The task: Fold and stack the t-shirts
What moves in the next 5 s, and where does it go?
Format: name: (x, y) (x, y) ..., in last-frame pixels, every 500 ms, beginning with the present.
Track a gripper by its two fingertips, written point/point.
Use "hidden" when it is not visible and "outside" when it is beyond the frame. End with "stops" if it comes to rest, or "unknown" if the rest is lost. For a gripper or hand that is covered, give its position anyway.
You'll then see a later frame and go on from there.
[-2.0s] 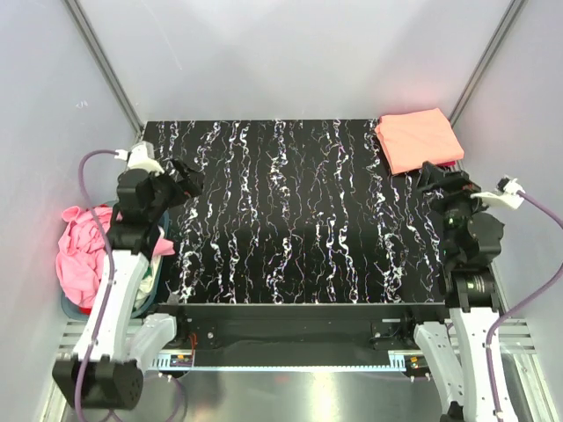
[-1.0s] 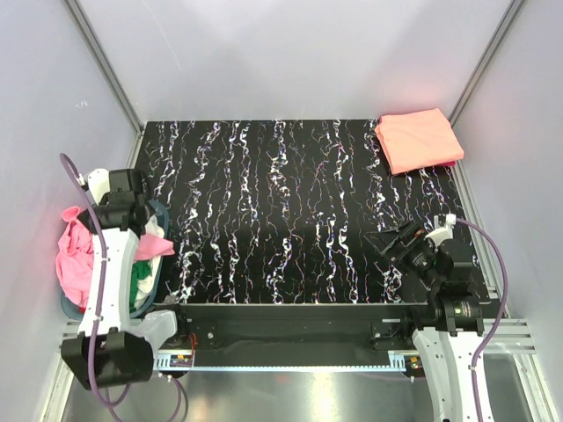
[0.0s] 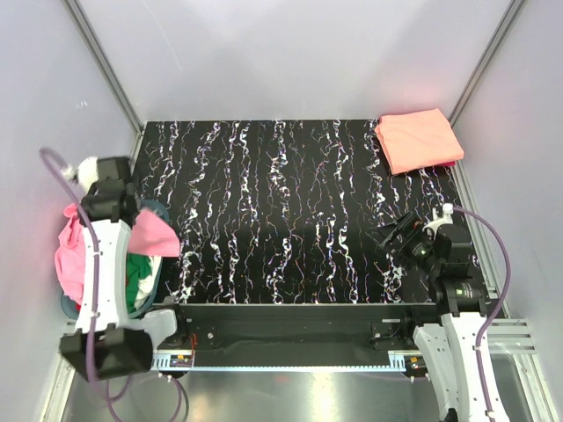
pink t-shirt: (107, 244) (276, 207) (318, 197) (325, 195) (325, 195) (322, 197) (318, 200) (317, 201) (317, 201) (316, 201) (311, 201)
robot's left gripper: (124, 215)/(124, 215) (280, 190)/(312, 198) (260, 231)/(290, 240) (287, 237)/(314, 243) (293, 237)/(318, 242) (292, 238)/(292, 238) (266, 246)/(266, 246) (265, 244)/(265, 244) (264, 243)/(264, 243) (264, 244)/(264, 244) (252, 220)/(252, 220)
robot's right gripper: (368, 231)/(384, 245) (398, 208)/(419, 229) (379, 230)/(399, 249) (347, 243)/(372, 255) (345, 239)/(371, 251) (322, 245)/(348, 251) (311, 251)/(327, 253) (314, 252)/(325, 253) (318, 254)/(328, 255) (325, 256)/(332, 257) (336, 232)/(336, 232)

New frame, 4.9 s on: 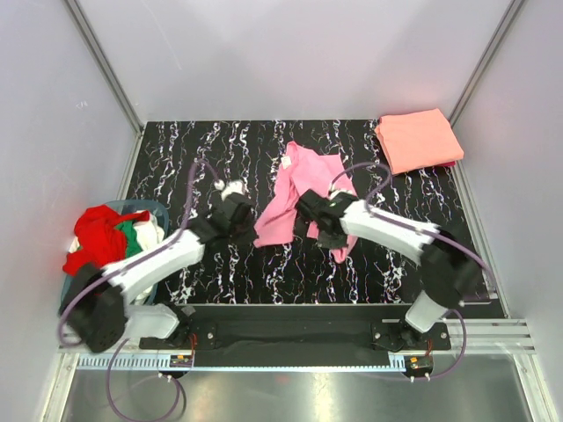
pink t-shirt: (311, 198) (312, 228) (292, 246) (295, 251) (296, 251) (296, 251) (296, 251) (296, 251) (279, 233) (288, 223) (290, 220)
robot's left gripper: (254, 232)/(254, 232) (187, 141)/(187, 141) (167, 166)/(167, 166) (217, 190)/(217, 190) (221, 204)/(221, 204) (221, 208)/(221, 208) (221, 209)/(221, 209) (220, 211)/(220, 211) (173, 169)/(173, 169) (69, 170)/(69, 170) (147, 68)/(151, 68)
robot's right gripper: (334, 246)/(334, 246) (405, 157)/(405, 157) (415, 164)/(415, 164) (372, 180)/(400, 192) (336, 277)/(358, 286) (337, 292)/(349, 298) (346, 296)/(346, 296) (348, 290)/(348, 290) (367, 203)/(367, 203) (490, 169)/(490, 169) (394, 81)/(394, 81)

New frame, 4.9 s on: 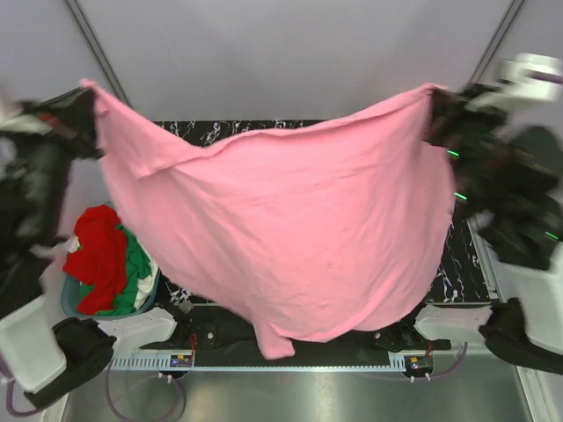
pink t-shirt: (289, 220) (301, 223) (307, 222) (308, 222) (293, 221) (279, 220) (281, 220) (283, 219) (289, 215) stops
robot's left gripper: (97, 85)/(97, 85) (185, 157)/(213, 161) (177, 161)/(210, 157) (213, 201)/(241, 197) (215, 186)/(234, 184) (193, 171)/(216, 166) (182, 155)/(211, 149) (201, 241)/(230, 238) (213, 267)/(241, 263) (213, 300)/(239, 296) (219, 320)/(241, 317)
robot's right gripper: (432, 88)/(432, 88) (350, 159)/(378, 160) (353, 162)/(384, 170) (322, 212)/(350, 218) (269, 245)/(297, 247) (238, 238)/(265, 239) (280, 225)/(310, 226) (324, 192)/(350, 201) (334, 173)/(357, 182) (337, 165)/(360, 173) (349, 144)/(376, 155)

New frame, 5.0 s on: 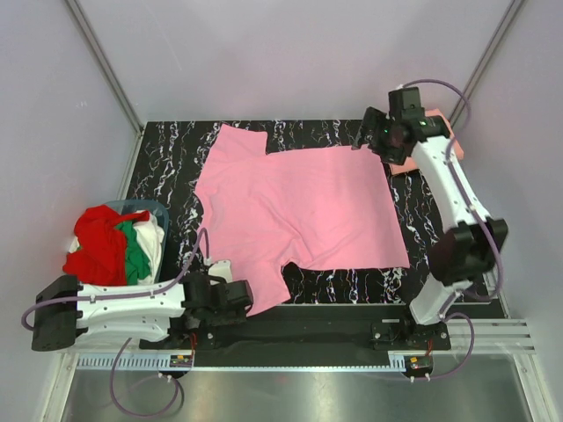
pink t-shirt: (290, 215) (290, 215) (290, 213) (290, 213) (290, 213) (291, 212) (292, 205) (293, 198) (294, 194) (293, 190) (293, 189)
robot's left gripper: (219, 320)/(241, 317) (229, 312)/(229, 312) (222, 307)/(222, 307) (215, 294)/(215, 294) (214, 289)/(214, 289) (214, 286)/(214, 286) (218, 271)/(218, 271) (201, 230)/(201, 230) (202, 193)/(202, 193) (205, 186)/(205, 186) (182, 180)/(208, 175)
robot's right gripper: (353, 148)/(381, 159) (364, 219)/(390, 235) (376, 241)/(399, 262) (397, 250)/(413, 275) (398, 255)/(408, 271) (401, 262)/(401, 262) (406, 256)/(406, 256) (407, 231)/(407, 231) (404, 207)/(404, 207) (396, 195)/(396, 195) (391, 175)/(409, 194)

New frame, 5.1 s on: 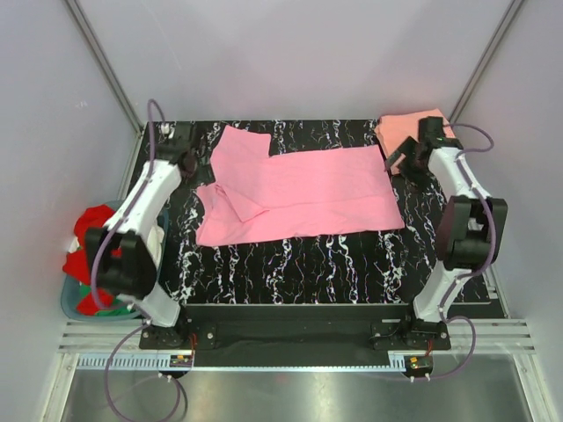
robot's left gripper: (179, 190)/(205, 183) (198, 235)/(210, 228) (200, 240)/(208, 235) (200, 239)/(208, 234) (200, 239)/(205, 236) (200, 239)/(205, 236) (193, 245)/(209, 234) (189, 243)/(207, 231) (192, 163)/(207, 152) (187, 235)/(206, 223) (190, 246)/(209, 233)
robot's right gripper: (386, 171)/(406, 189) (246, 185)/(263, 185) (239, 213)/(252, 209) (240, 223)/(249, 219) (246, 214)/(246, 214) (258, 186)/(262, 184) (274, 161)/(299, 155) (357, 197)/(386, 204) (341, 212)/(366, 223) (378, 225)/(398, 243) (389, 220)/(401, 232)

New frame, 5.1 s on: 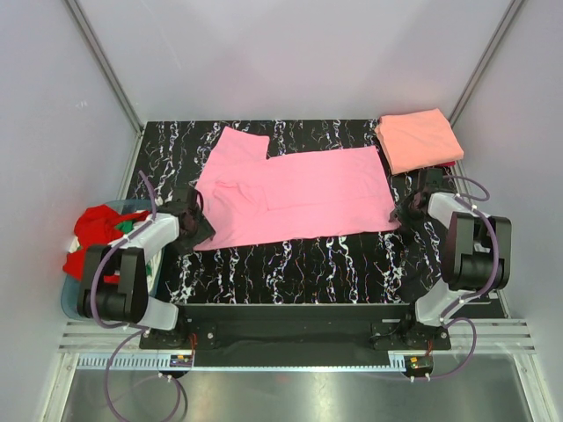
pink t-shirt: (290, 192) (291, 193) (294, 215) (293, 223) (292, 230) stops
robot's left gripper: (192, 250)/(209, 238) (202, 243)/(202, 243) (198, 252)/(198, 252) (176, 269)/(196, 254) (195, 168)/(217, 158) (214, 153)/(231, 145) (223, 159)/(232, 154) (230, 158)/(230, 158) stops
robot's right gripper: (391, 221)/(399, 228) (397, 229)/(397, 229) (405, 246)/(405, 246) (403, 242)/(418, 270) (394, 211)/(411, 235) (387, 197)/(406, 218) (388, 197)/(408, 218) (378, 179)/(394, 192) (380, 173)/(392, 181) (382, 180)/(383, 181) (384, 181)/(384, 181)

